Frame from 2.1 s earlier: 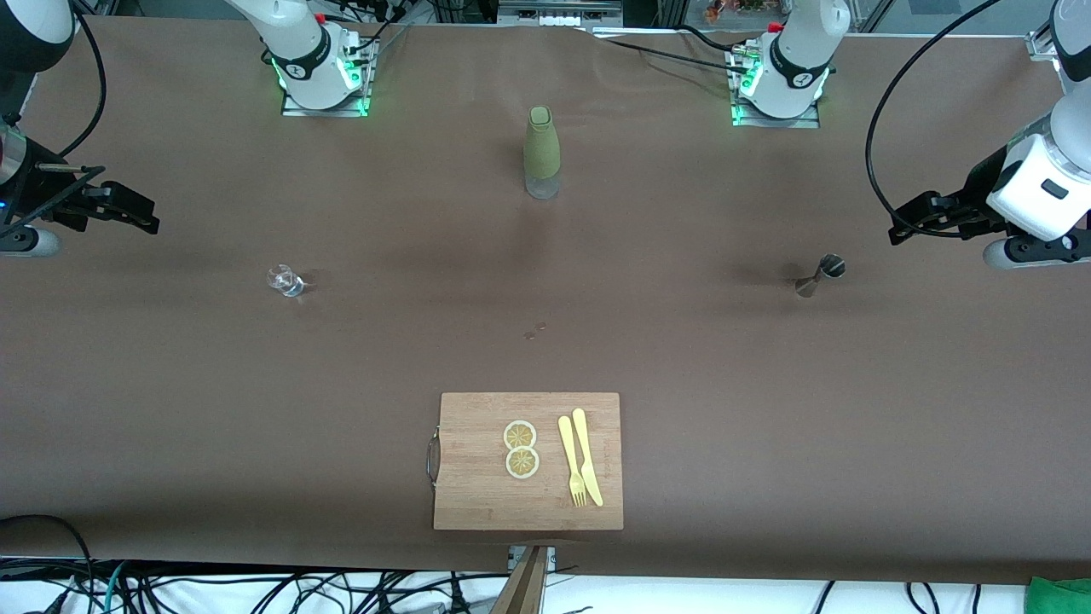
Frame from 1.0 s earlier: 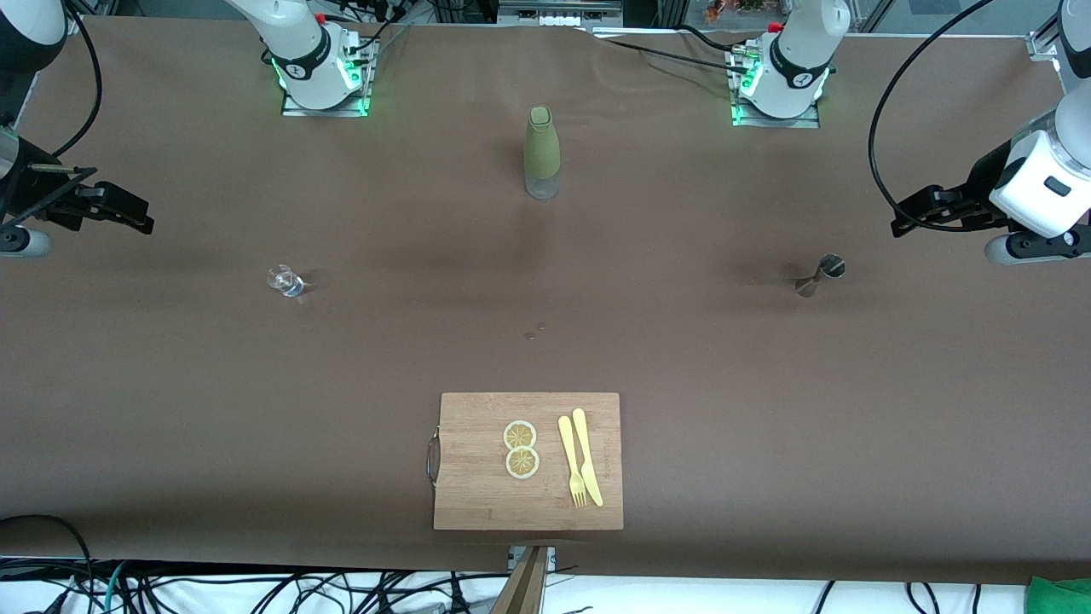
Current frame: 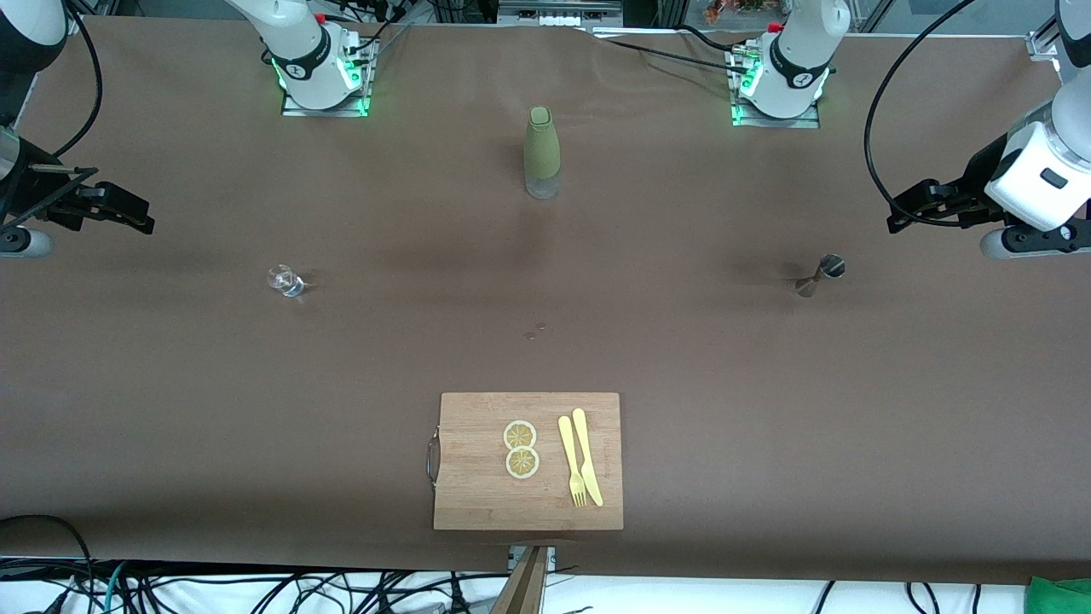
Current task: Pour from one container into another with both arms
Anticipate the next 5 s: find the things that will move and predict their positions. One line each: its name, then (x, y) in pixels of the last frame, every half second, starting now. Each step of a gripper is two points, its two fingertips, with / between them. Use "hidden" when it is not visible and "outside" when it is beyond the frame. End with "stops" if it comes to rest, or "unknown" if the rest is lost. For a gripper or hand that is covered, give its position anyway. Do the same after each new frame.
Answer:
robot's left gripper: (892, 225)/(956, 220) (899, 216)/(966, 216) (937, 193)/(1005, 208) (979, 177)/(1040, 207) (1009, 175)/(1055, 216) (982, 191)/(1016, 236) (954, 200)/(981, 246) (925, 216)/(946, 262) (897, 227)/(911, 273) (868, 238)/(878, 283) (843, 247)/(852, 290)
robot's right gripper: (81, 225)/(147, 228) (81, 225)/(147, 228) (81, 225)/(147, 228) (81, 225)/(147, 228) (84, 226)/(150, 228) (100, 239)/(165, 232) (128, 261)/(178, 234) (138, 289)/(161, 242) (192, 308)/(197, 257) (221, 310)/(227, 264) (256, 300)/(260, 257)

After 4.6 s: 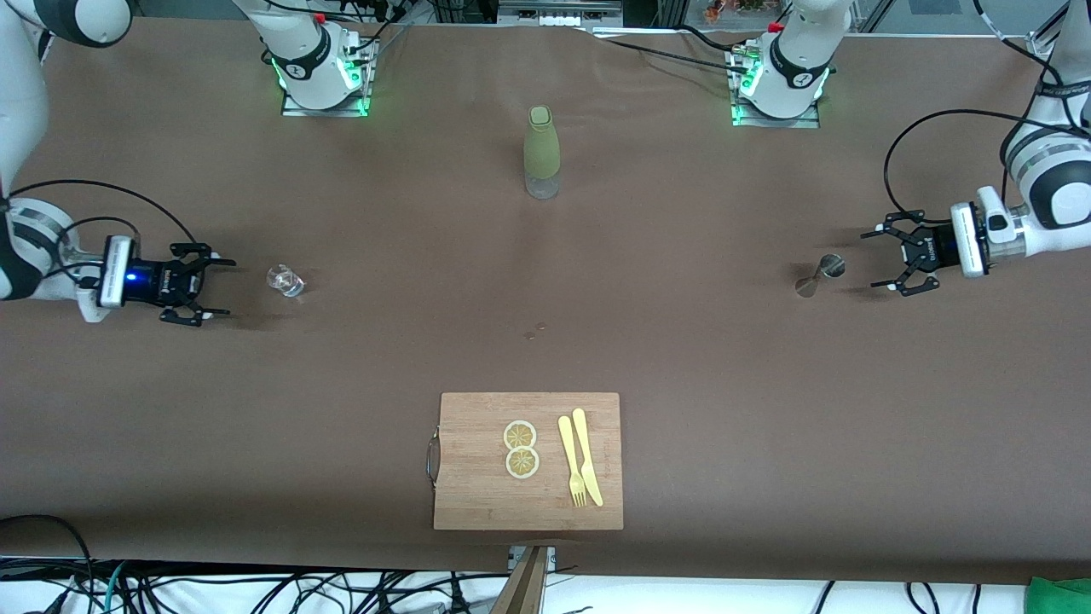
small clear glass: (288, 281) (288, 281) (288, 281) (288, 281) (288, 281) (288, 283) (288, 286) (288, 288) (287, 291) (288, 297) (294, 306)
robot's left gripper: (862, 240)/(872, 284) (838, 248)/(846, 291) (826, 257)/(834, 300) (815, 262)/(824, 303) (807, 262)/(815, 303) (803, 266)/(809, 298) (800, 276)/(803, 289) stops
robot's right gripper: (228, 310)/(234, 264) (258, 299)/(261, 256) (265, 300)/(269, 258) (281, 306)/(284, 264) (289, 309)/(291, 267) (293, 304)/(294, 272) (295, 300)/(296, 276) (295, 299)/(296, 277) (295, 300)/(296, 278) (297, 308)/(297, 286) (302, 317)/(301, 294)

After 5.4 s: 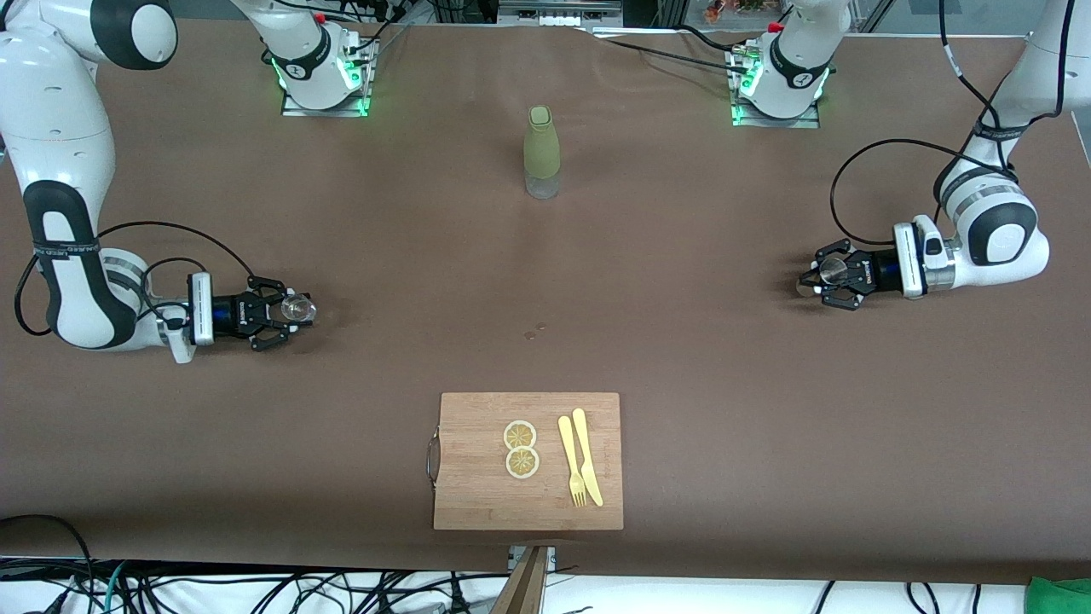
small clear glass: (300, 310) (307, 316) (322, 323) (337, 331) (356, 336) (392, 329) (422, 324) (444, 320) (465, 316) (479, 311) (488, 302)
steel jigger: (822, 276) (791, 285) (759, 291) (728, 295) (681, 298) (645, 295) (613, 288) (584, 287) (556, 285) (539, 284) (529, 289)
robot's left gripper: (797, 279)/(798, 284) (765, 287)/(766, 292) (732, 295)/(733, 300) (702, 301)/(703, 306) (653, 305)/(655, 310) (618, 304)/(620, 309) (585, 298)/(587, 303) (559, 297)/(561, 302) (533, 298)/(536, 303) (517, 295)/(519, 300) (508, 299)/(510, 303)
robot's right gripper: (311, 320)/(309, 297) (319, 325)/(316, 301) (333, 334)/(331, 310) (348, 342)/(346, 317) (365, 348)/(364, 322) (399, 344)/(396, 318) (429, 339)/(426, 313) (449, 336)/(447, 310) (466, 332)/(465, 306) (478, 327)/(478, 300) (489, 316)/(489, 289)

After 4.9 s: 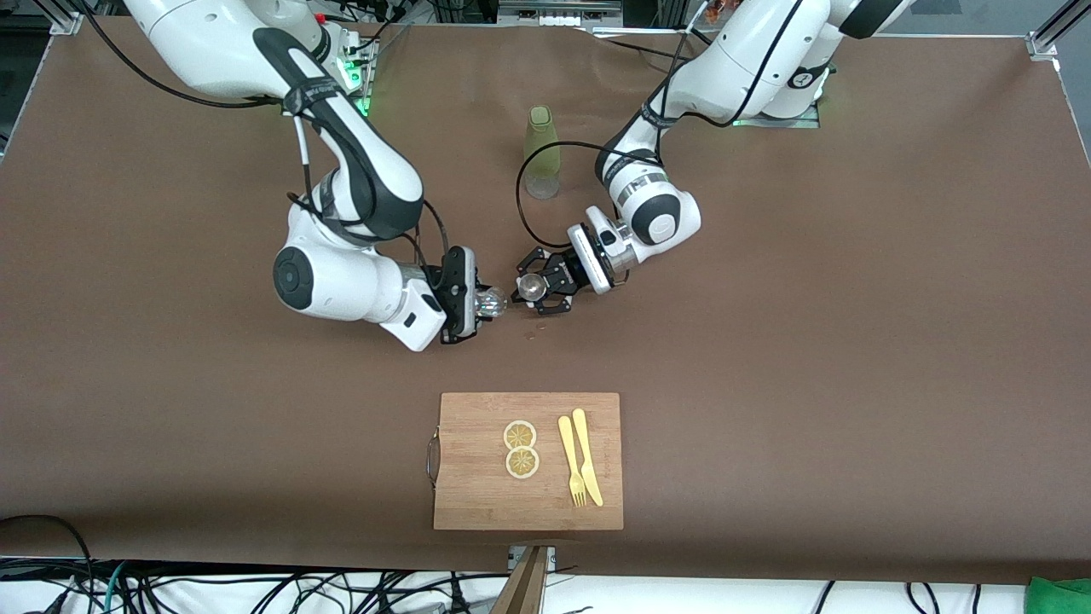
small clear glass: (488, 304) (494, 292) (496, 278) (499, 274) (502, 270) (493, 276) (480, 285) (468, 293) (428, 302) (370, 299) (324, 291)
steel jigger: (530, 288) (522, 292) (520, 293) (521, 293) (523, 296) (525, 299) (527, 301) (530, 303) (559, 320) (615, 341) (673, 355)
robot's left gripper: (509, 299)/(512, 303) (500, 302)/(502, 307) (499, 303)/(502, 307) (500, 303)/(502, 308) (501, 306)/(504, 311) (504, 309)/(506, 314) (504, 309)/(506, 314) (507, 312)/(510, 317) (536, 334)/(538, 338) (593, 359)/(596, 364) (648, 369)/(651, 374)
robot's right gripper: (487, 318)/(488, 291) (490, 306)/(489, 279) (487, 294)/(487, 268) (491, 286)/(491, 261) (493, 284)/(494, 259) (493, 285)/(494, 259) (482, 294)/(484, 268) (471, 307)/(472, 280) (435, 317)/(436, 289) (379, 314)/(378, 287) (338, 302)/(335, 277)

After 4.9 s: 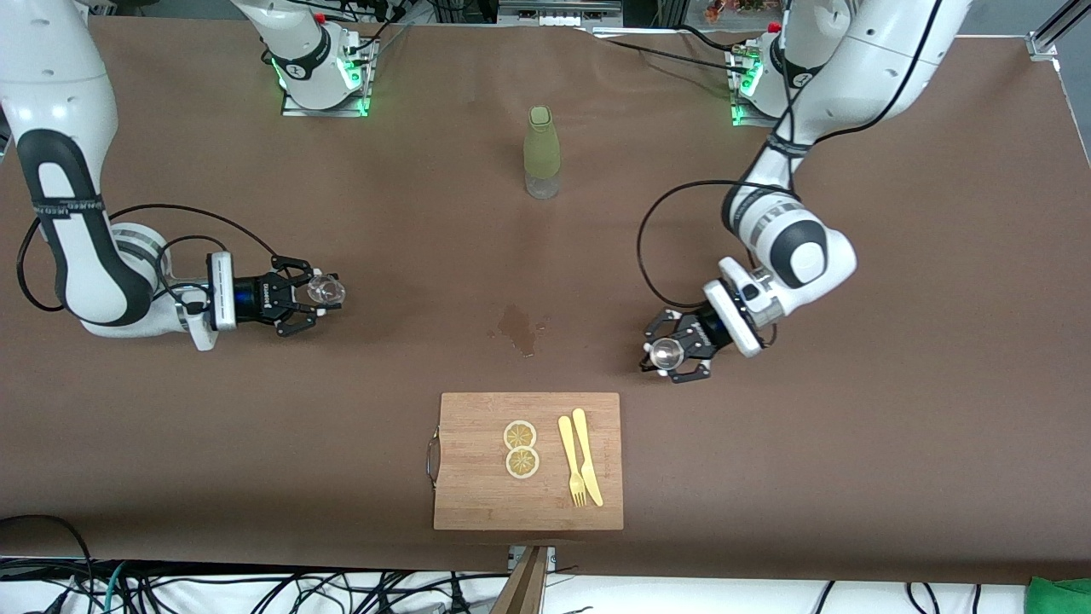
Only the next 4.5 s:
small clear glass: (327, 292) (305, 288) (293, 285) stops
steel jigger: (663, 353) (733, 363) (791, 363) (833, 362) (842, 351) (835, 333) (829, 323) (825, 321) (790, 347) (791, 350)
robot's left gripper: (639, 368)/(642, 373) (707, 377)/(710, 382) (768, 375)/(771, 380) (806, 372)/(809, 376) (816, 359)/(819, 364) (810, 341)/(812, 345) (804, 329)/(806, 334) (800, 322)/(807, 337) (805, 306)/(825, 345) (851, 306)/(874, 347)
robot's right gripper: (341, 303)/(338, 278) (313, 299)/(312, 276) (303, 296)/(303, 274) (301, 303)/(301, 270) (278, 310)/(276, 269) (222, 319)/(222, 274) (186, 322)/(196, 272) (174, 308)/(205, 263) (177, 289)/(229, 264) (177, 275)/(235, 267)

